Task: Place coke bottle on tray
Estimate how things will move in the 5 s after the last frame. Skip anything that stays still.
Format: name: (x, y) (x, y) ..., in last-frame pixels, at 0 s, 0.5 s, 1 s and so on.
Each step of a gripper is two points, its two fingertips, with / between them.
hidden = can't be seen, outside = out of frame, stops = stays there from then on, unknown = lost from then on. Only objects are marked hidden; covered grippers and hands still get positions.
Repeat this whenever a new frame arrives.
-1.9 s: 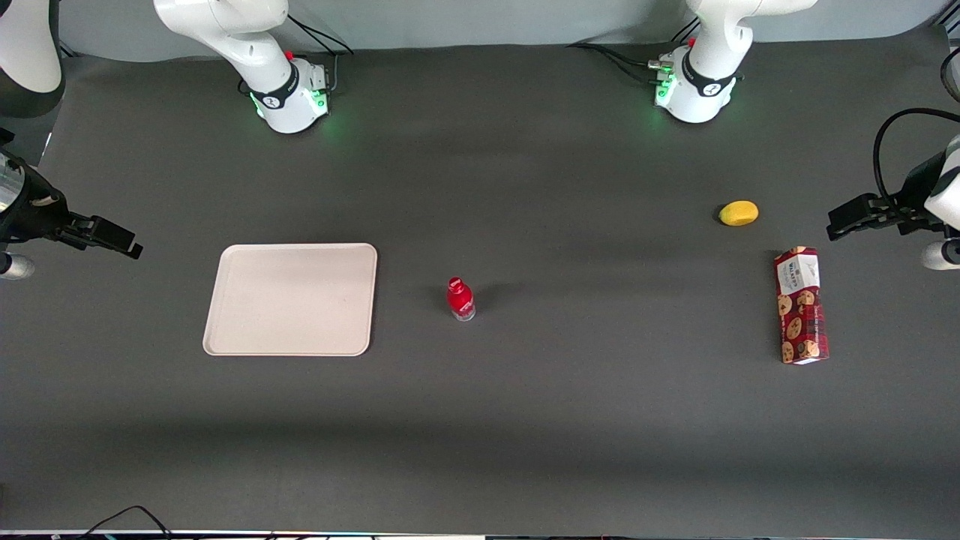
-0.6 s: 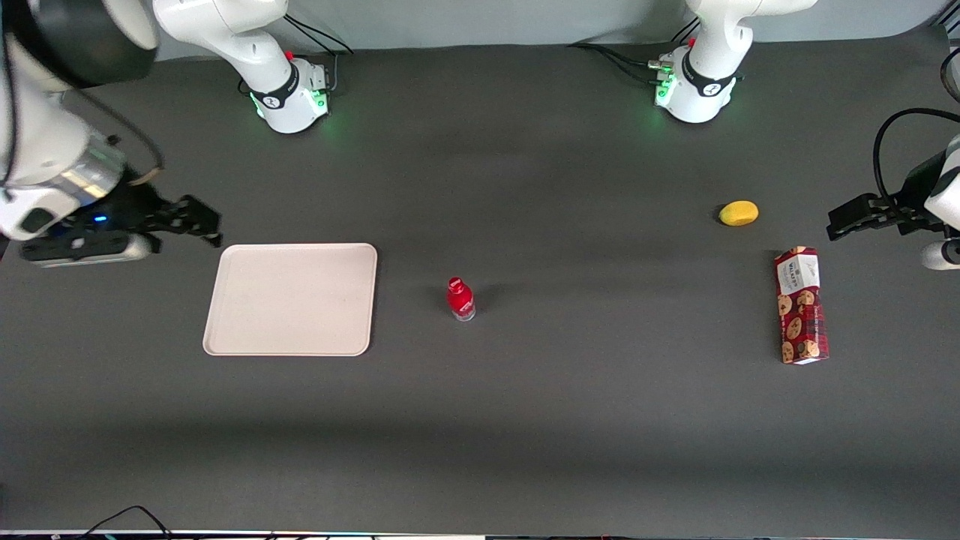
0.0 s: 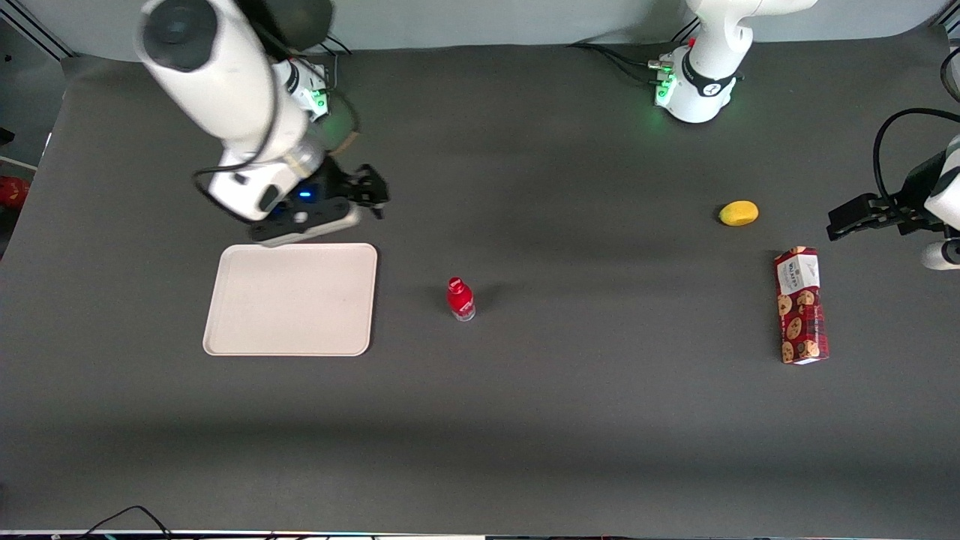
gripper: (324, 230)/(378, 215) (416, 261)/(466, 253) (419, 286)/(464, 282) (425, 288)/(469, 283) (433, 285)/(475, 280) (437, 286)/(476, 281) (449, 286)/(466, 284) (457, 285)/(458, 285) (436, 276)/(457, 273) (394, 219)/(447, 211) (384, 188)/(440, 178)

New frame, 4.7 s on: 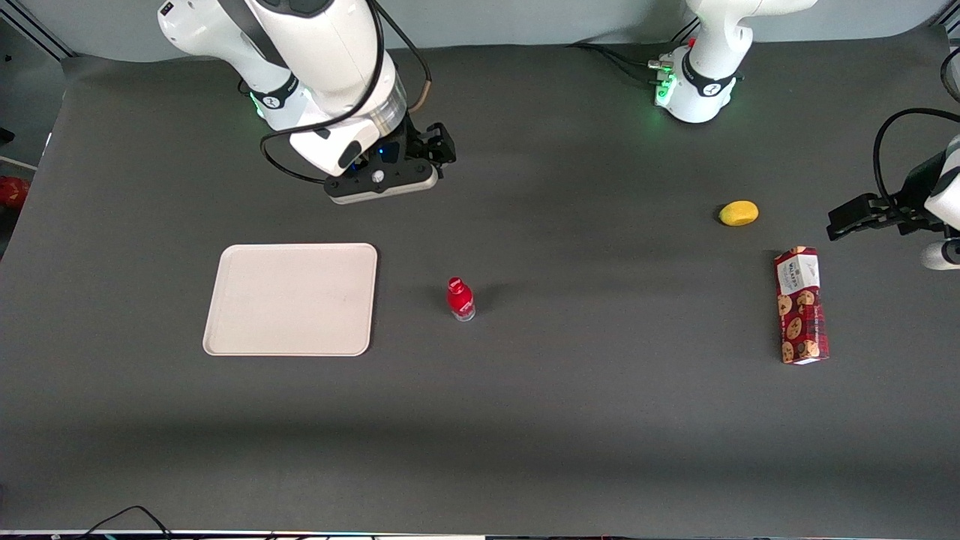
red coke bottle: (461, 299) (461, 299) (461, 299) (461, 299) (461, 299) (461, 299) (461, 299) (461, 299) (461, 299) (460, 298) (443, 281)
gripper: (380, 185)/(438, 174) (402, 215)/(456, 206) (432, 269)/(480, 263) (436, 291)/(481, 286) (433, 302)/(477, 297) (435, 299)/(478, 294) (435, 297)/(477, 292) (436, 295)/(479, 289) (441, 294)/(472, 290) (447, 292)/(470, 289) (426, 265)/(452, 260)

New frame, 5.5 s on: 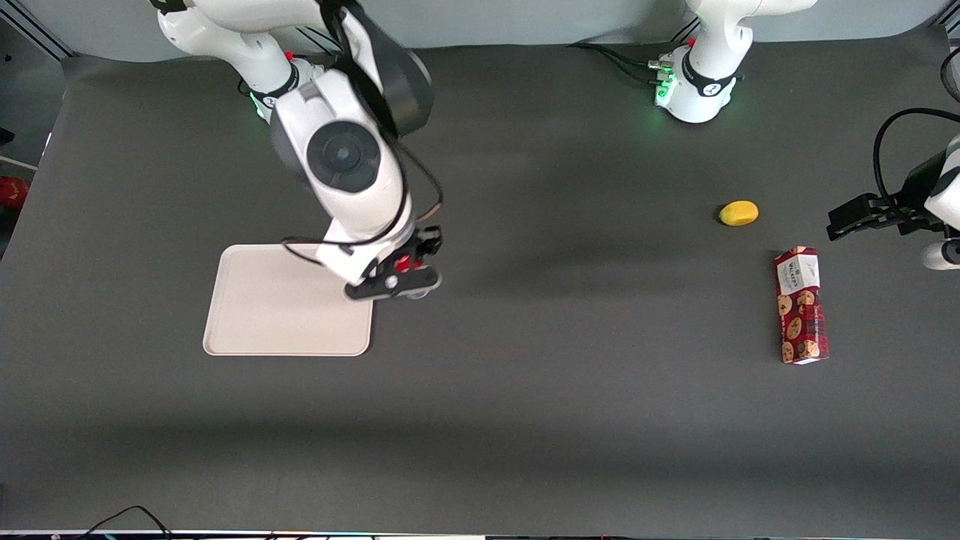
red coke bottle: (408, 274) (314, 302) (246, 305) (220, 310) stops
gripper: (390, 264)/(417, 259) (285, 295)/(311, 288) (221, 303)/(245, 295) (193, 305)/(216, 296) (196, 303)/(218, 294) (186, 310)/(222, 294) (169, 322)/(214, 302) (161, 271)/(211, 264) (67, 204)/(121, 207) (67, 225)/(118, 232) unknown

